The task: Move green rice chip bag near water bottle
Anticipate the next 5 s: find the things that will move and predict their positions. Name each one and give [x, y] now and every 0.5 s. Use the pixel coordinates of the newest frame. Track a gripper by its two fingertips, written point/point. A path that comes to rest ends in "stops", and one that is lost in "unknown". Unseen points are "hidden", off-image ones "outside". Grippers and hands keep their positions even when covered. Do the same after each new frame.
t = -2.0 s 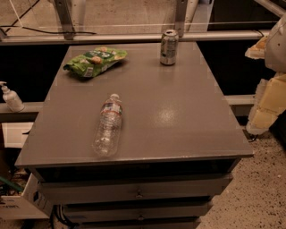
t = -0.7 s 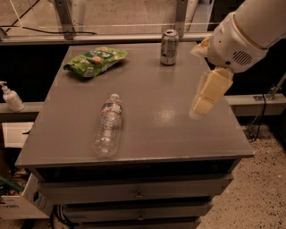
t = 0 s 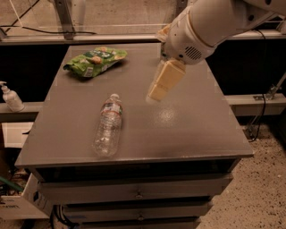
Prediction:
green rice chip bag: [94, 62] [94, 62] [94, 62] [94, 62] [94, 62] [94, 62] [94, 62] [94, 62] [94, 62] [92, 62] [88, 64]
robot gripper: [150, 101]/[156, 36] [146, 95]/[149, 30] [142, 89]/[143, 25] [135, 84]/[134, 25] [129, 79]/[126, 25] [119, 78]/[121, 29] [110, 76]/[118, 32] [101, 75]/[114, 36] [94, 73]/[112, 39] [90, 73]/[106, 45] [89, 70]/[98, 54]

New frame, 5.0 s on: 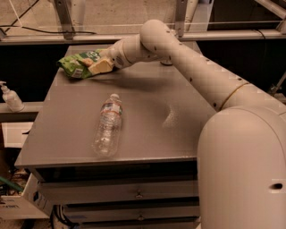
green rice chip bag: [88, 64] [87, 64] [88, 64] [90, 60] [94, 53] [106, 58] [116, 70] [118, 76] [119, 80] [119, 84] [118, 87]
robot gripper: [89, 70]/[98, 54] [93, 70]/[98, 60] [96, 68]/[99, 62] [95, 56]/[97, 52] [100, 46]/[102, 43] [113, 50]/[115, 47] [123, 62]/[125, 58] [124, 72]/[126, 68] [125, 80]/[127, 76] [124, 87]/[127, 83] [123, 93]/[126, 88]

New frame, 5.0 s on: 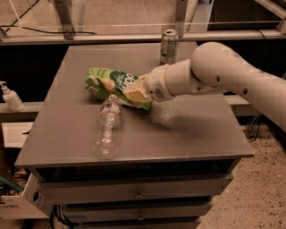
clear plastic water bottle: [109, 127] [109, 130] [109, 131] [107, 134] [105, 136] [102, 138] [94, 139] [86, 140] [86, 140] [91, 140] [95, 139]
robot gripper: [123, 93]/[126, 88] [122, 94]/[125, 90] [122, 95]/[125, 91] [122, 103]/[132, 84] [122, 111]/[140, 77] [126, 115]/[150, 72] [141, 110]/[167, 68] [157, 110]/[181, 69] [167, 110]/[189, 68] [173, 109]/[195, 66] [180, 109]/[200, 64]

